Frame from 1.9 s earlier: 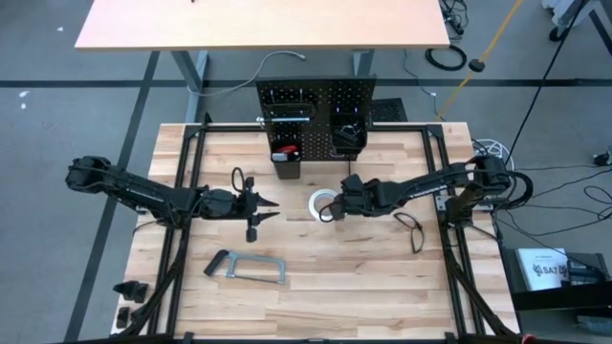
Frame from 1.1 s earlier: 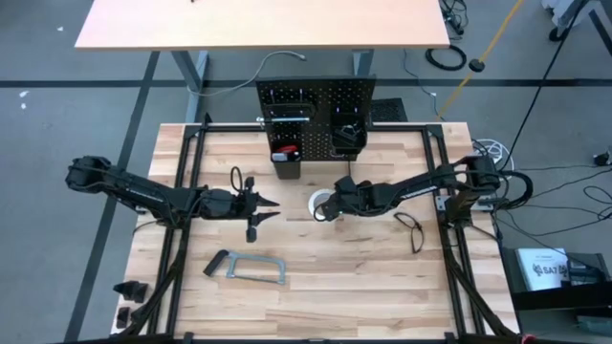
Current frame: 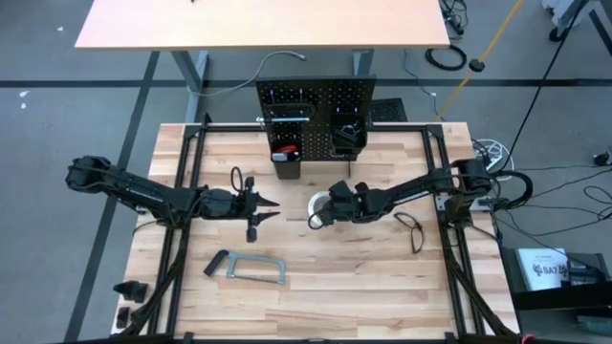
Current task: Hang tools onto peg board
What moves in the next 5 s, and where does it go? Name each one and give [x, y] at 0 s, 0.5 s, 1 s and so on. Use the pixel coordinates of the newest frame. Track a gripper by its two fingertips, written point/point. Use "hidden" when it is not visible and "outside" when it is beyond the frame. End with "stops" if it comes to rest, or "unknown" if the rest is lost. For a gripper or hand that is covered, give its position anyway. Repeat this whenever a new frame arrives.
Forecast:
white tape roll: [324, 207] [326, 206] [330, 200] [334, 187] [339, 177] [340, 176] [335, 189] [331, 202] [325, 218] [321, 221] [317, 216]
robot's left gripper: [280, 206]/[280, 213] [279, 206]/[280, 214] [279, 206]/[280, 213] [279, 206]/[280, 213] [279, 206]/[280, 213] [279, 206]/[280, 213] [279, 206]/[280, 213] [283, 204]/[283, 210] [297, 215]/[296, 225] [307, 219]/[304, 236] [311, 211]/[313, 228]
robot's right gripper: [332, 200]/[336, 198] [334, 193]/[338, 190] [338, 188]/[342, 185] [344, 177]/[348, 174] [351, 166]/[356, 164] [350, 164]/[355, 163] [349, 167]/[354, 167] [342, 191]/[346, 188] [331, 204]/[336, 201] [329, 211]/[333, 207] [321, 204]/[325, 200]

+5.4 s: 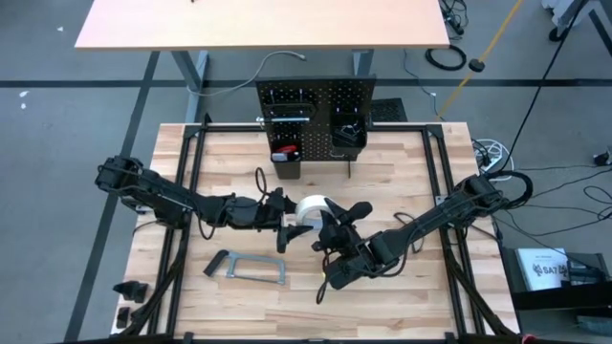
white tape roll: [314, 212] [315, 212] [316, 206] [318, 201] [326, 198] [326, 199] [326, 200] [330, 198] [335, 193] [341, 177] [343, 172]
robot's left gripper: [311, 210]/[313, 228] [311, 214]/[312, 224] [310, 211]/[312, 221] [311, 199]/[312, 209] [320, 198]/[322, 208] [319, 199]/[321, 209] [319, 201]/[321, 211] [319, 197]/[321, 212] [305, 185]/[309, 204] [300, 179]/[306, 198] [300, 179]/[306, 198]
robot's right gripper: [322, 202]/[326, 199] [323, 202]/[327, 198] [317, 217]/[326, 207] [341, 235]/[350, 221] [334, 212]/[344, 201] [328, 204]/[337, 194] [331, 197]/[335, 192] [331, 197]/[334, 193] [341, 192]/[344, 189] [349, 174]/[352, 172] [349, 172]/[353, 170]

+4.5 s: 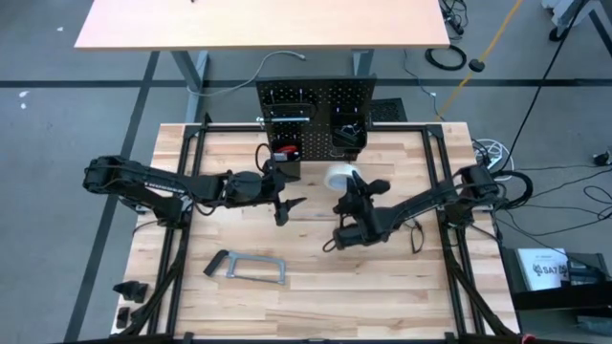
white tape roll: [341, 177] [343, 172] [337, 179] [326, 201] [328, 203] [335, 186] [331, 175] [330, 162] [333, 161] stops
robot's left gripper: [300, 179]/[306, 198] [300, 179]/[306, 198] [300, 178]/[306, 197] [300, 177]/[305, 196] [299, 177]/[305, 196] [290, 168]/[298, 186] [288, 164]/[296, 182] stops
robot's right gripper: [349, 174]/[352, 172] [349, 172]/[353, 170] [355, 165]/[358, 163] [327, 196]/[330, 193] [333, 200]/[336, 197] [341, 180]/[344, 177] [337, 171]/[340, 169] [336, 156]/[339, 154] [340, 152]/[342, 149] [339, 153]/[345, 146] [341, 151]/[346, 146]

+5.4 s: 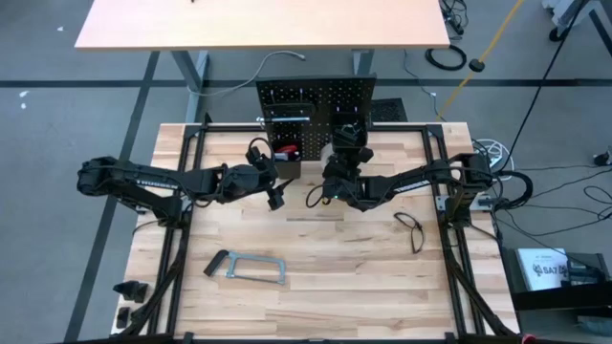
robot's left gripper: [284, 161]/[293, 179] [284, 161]/[293, 179] [285, 162]/[293, 180] [285, 162]/[293, 180] [285, 162]/[293, 180] [284, 162]/[293, 180] [284, 162]/[293, 180] [284, 162]/[293, 180] [284, 162]/[293, 180] [296, 180]/[302, 199] [302, 193]/[309, 211]

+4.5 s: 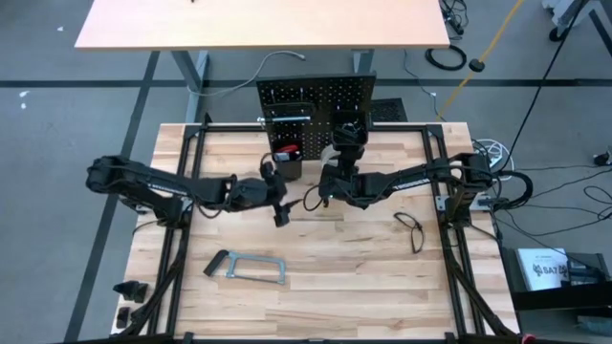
robot's left gripper: [296, 180]/[302, 199] [302, 193]/[309, 211] [319, 194]/[324, 207] [332, 186]/[332, 186] [331, 180]/[331, 180] [329, 178]/[329, 178] [330, 173]/[330, 173] [328, 168]/[328, 168] stops

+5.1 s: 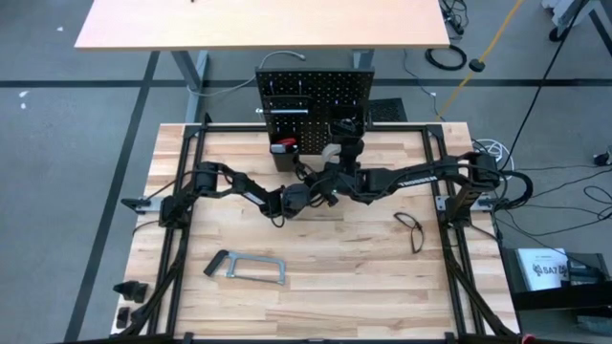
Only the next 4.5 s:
white tape roll: [337, 158] [347, 169] [360, 179] [367, 181] [371, 182] stops
robot's left gripper: [329, 164]/[329, 164] [327, 161]/[327, 161] [333, 174]/[334, 174] [347, 213]/[347, 213] [355, 218]/[355, 218] [352, 192]/[352, 200] [346, 181]/[347, 188] [345, 169]/[347, 176] [348, 172]/[350, 178] [349, 166]/[351, 172]
robot's right gripper: [338, 156]/[339, 150] [333, 163]/[335, 156] [345, 178]/[348, 170] [378, 191]/[384, 184] [390, 195]/[396, 189] [389, 191]/[394, 184] stops

